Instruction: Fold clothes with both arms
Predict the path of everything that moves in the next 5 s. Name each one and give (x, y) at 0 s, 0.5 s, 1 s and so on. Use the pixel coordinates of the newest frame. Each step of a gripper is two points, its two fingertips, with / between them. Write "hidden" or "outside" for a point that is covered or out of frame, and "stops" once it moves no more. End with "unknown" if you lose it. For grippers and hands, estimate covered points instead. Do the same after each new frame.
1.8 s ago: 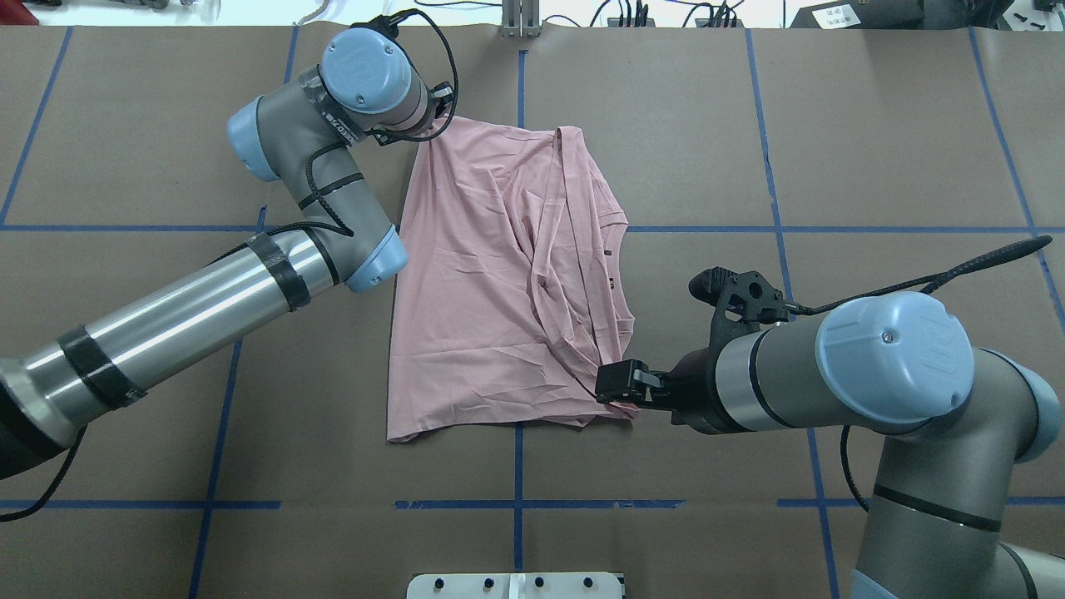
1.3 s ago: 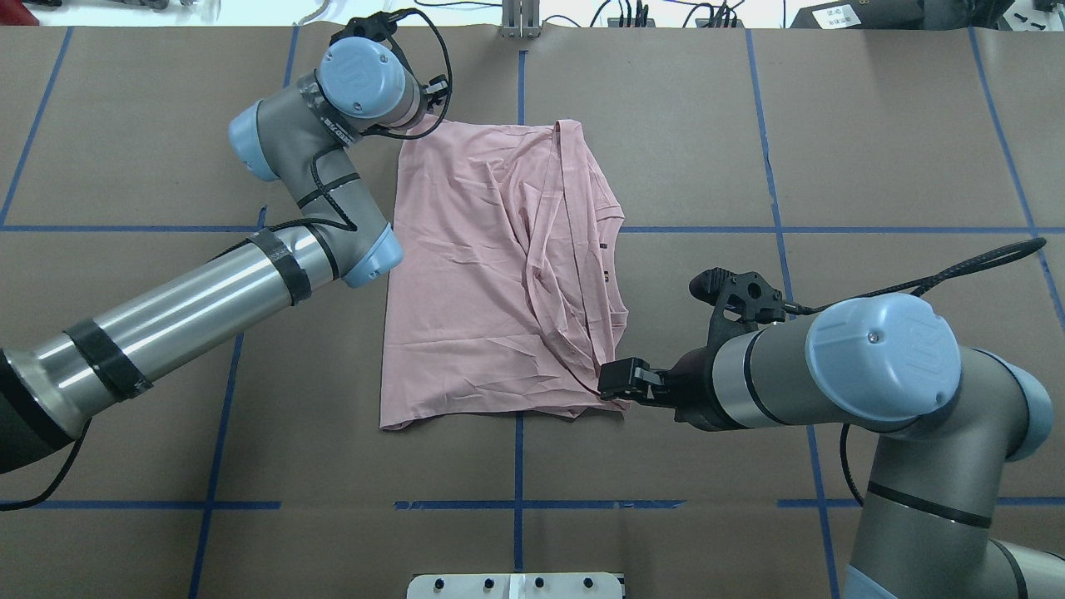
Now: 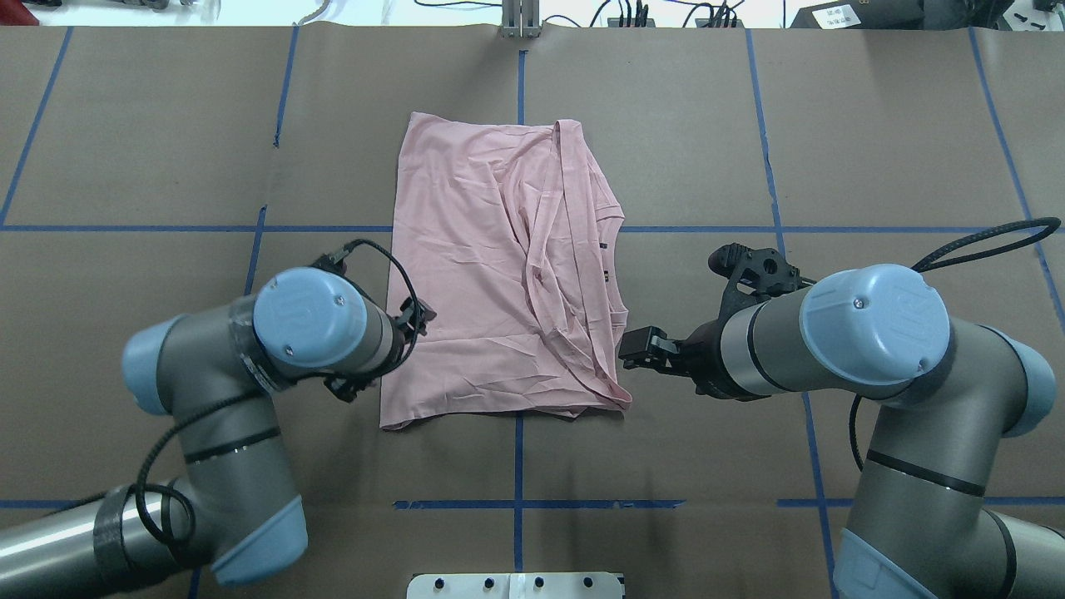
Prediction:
robot's left gripper: (373, 372)/(420, 328) (381, 422)/(427, 376) (372, 438)/(416, 394) (383, 433)/(409, 408) (398, 428)/(409, 417) (405, 423)/(405, 422) stops
robot's right gripper: (629, 362)/(695, 385) (629, 360)/(695, 383) (628, 360)/(694, 384) (628, 358)/(694, 382) (629, 358)/(695, 381) (626, 357)/(690, 382) (578, 339)/(635, 374) (566, 368)/(621, 400) (555, 382)/(610, 412) (553, 385)/(604, 413) (560, 385)/(598, 406)

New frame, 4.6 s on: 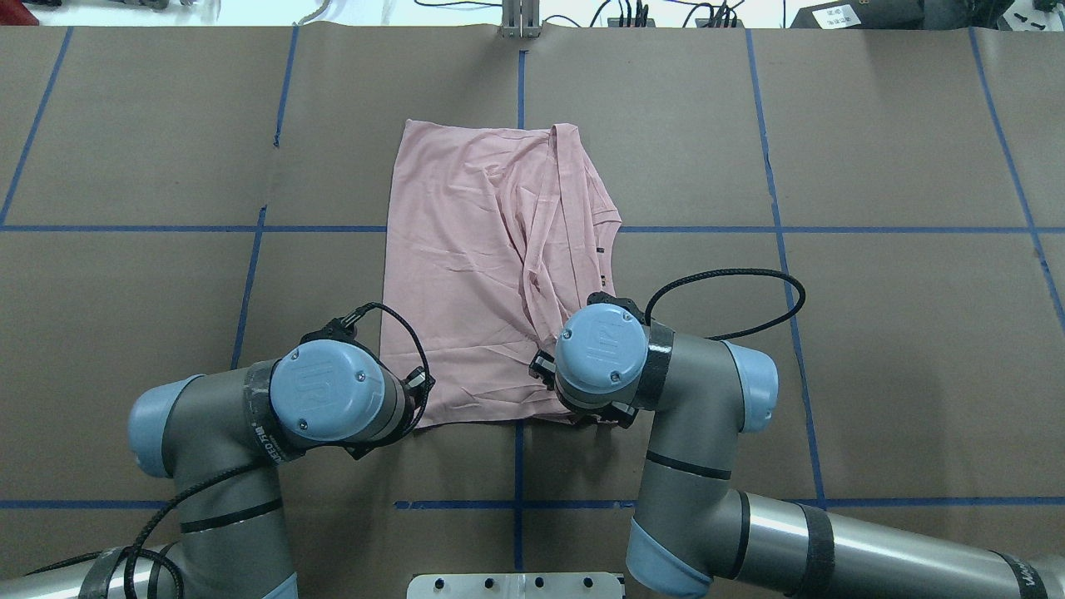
pink shirt: (498, 280) (498, 280) (498, 280) (498, 280) (500, 310) (502, 314) (510, 281) (514, 265) (514, 249) (515, 236) (516, 231)
robot's left gripper: (405, 417)/(405, 416) (404, 417)/(405, 416) (407, 417)/(408, 416) (406, 418)/(407, 418) (408, 461)/(409, 461) (405, 474)/(406, 473) (404, 357)/(405, 356) (399, 278)/(399, 277) (413, 259)/(413, 259) (413, 210)/(414, 210) (366, 112)/(379, 98)
robot's right gripper: (555, 386)/(604, 413) (567, 387)/(588, 399) (570, 385)/(573, 387) (569, 387)/(572, 388) (574, 414)/(577, 416) (575, 420)/(578, 422) (587, 334)/(590, 337) (577, 245)/(579, 248) (559, 191)/(562, 193) (568, 181)/(570, 183) (580, 129)/(606, 150)

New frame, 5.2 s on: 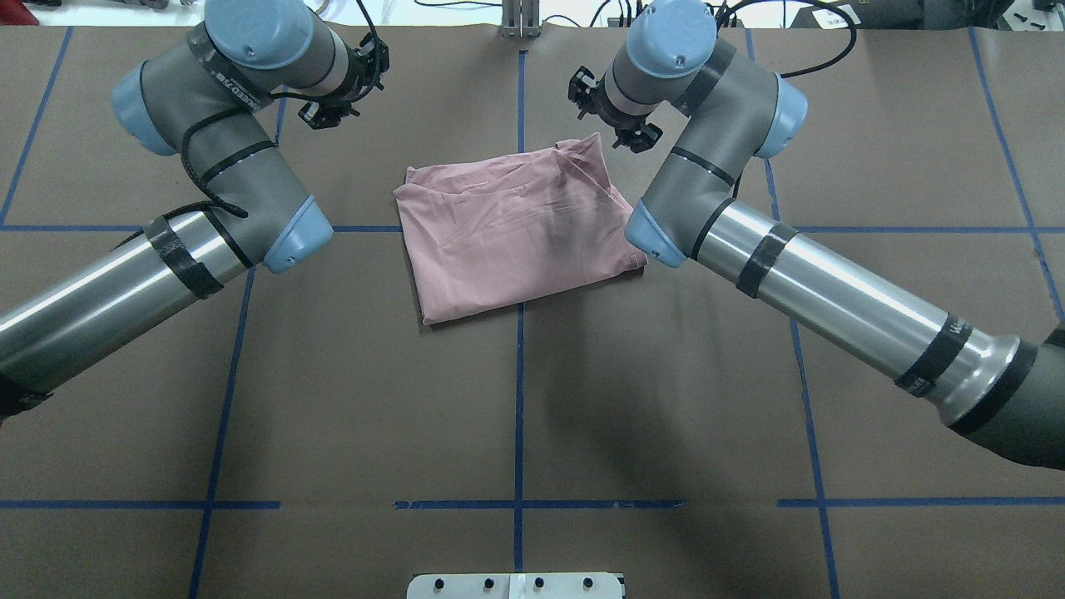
robot's left gripper: (350, 104)/(377, 76) (317, 96)/(366, 57) (182, 49)/(242, 24) outside/(64, 45) outside outside outside outside outside outside outside
robot's right gripper: (588, 102)/(624, 131) (595, 74)/(647, 103) (761, 35)/(828, 43) (1009, 100)/outside outside outside outside outside outside outside outside

